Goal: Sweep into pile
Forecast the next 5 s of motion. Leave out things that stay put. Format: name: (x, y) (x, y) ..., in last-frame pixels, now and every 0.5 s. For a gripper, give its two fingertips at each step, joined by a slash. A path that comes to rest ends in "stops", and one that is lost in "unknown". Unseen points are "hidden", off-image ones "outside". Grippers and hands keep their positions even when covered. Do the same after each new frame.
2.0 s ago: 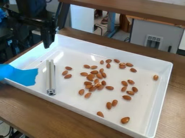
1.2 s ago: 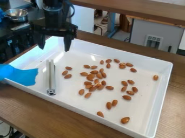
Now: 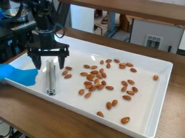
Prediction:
silver aluminium bar: (51, 77) (51, 77) (56, 77) (73, 77) (101, 79) (128, 80) (148, 78) (126, 77) (104, 76) (82, 75) (80, 81)
brown almonds: (106, 81) (106, 81) (106, 81) (109, 81) (117, 82) (130, 82) (138, 81) (138, 81) stops
black robot gripper: (38, 69)/(61, 69) (39, 72)/(58, 72) (50, 75)/(62, 76) (66, 75)/(78, 75) (92, 77)/(104, 75) (118, 77)/(129, 75) (137, 75)/(148, 71) (120, 73)/(129, 72) (102, 71)/(111, 72) (84, 68)/(93, 73) (83, 74)/(91, 80)

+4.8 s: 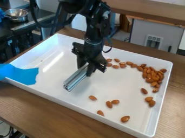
silver aluminium bar: (77, 77) (85, 86) (94, 95) (102, 101) (114, 102) (126, 102) (138, 101) (141, 84) (133, 71) (109, 63) (86, 56)
brown almonds: (136, 80) (136, 80) (137, 81) (139, 83) (140, 82) (140, 81) (140, 79) (136, 72) (134, 67) stops
white plastic tray: (94, 80) (94, 80) (95, 80) (96, 82) (95, 81) (93, 79) (92, 78) (89, 73) (88, 70) stops
black robot gripper: (80, 71)/(88, 76) (88, 79)/(96, 85) (95, 86)/(104, 94) (102, 93)/(112, 101) (110, 94)/(121, 99) (119, 94)/(130, 95) (127, 94)/(139, 92) (130, 79)/(142, 76) (123, 67)/(134, 65) (102, 60)/(113, 60) (81, 54)/(91, 55)

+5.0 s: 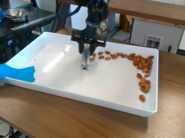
silver aluminium bar: (86, 56) (84, 56) (82, 56) (87, 57) (104, 60) (121, 64) (135, 66) (124, 58) (120, 65) (120, 80) (127, 91)
brown almonds: (133, 67) (133, 67) (133, 67) (134, 67) (137, 68) (141, 70) (146, 71) stops
black robot gripper: (81, 54)/(91, 55) (80, 53)/(89, 55) (78, 53)/(88, 56) (83, 53)/(92, 57) (99, 56)/(109, 59) (116, 60)/(126, 62) (129, 62)/(140, 63) (118, 54)/(129, 55) (111, 62)/(122, 60) (109, 79)/(119, 74) (116, 88)/(126, 83)

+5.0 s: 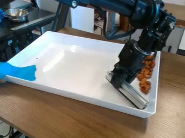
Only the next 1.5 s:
silver aluminium bar: (127, 91) (130, 88) (130, 82) (129, 87)
brown almonds: (145, 71) (144, 68) (140, 63) (141, 65)
white plastic tray: (88, 70) (86, 69) (84, 67) (84, 68)
black robot gripper: (116, 88)/(126, 83) (119, 85)/(128, 81) (119, 79)/(129, 75) (118, 85)/(129, 81)

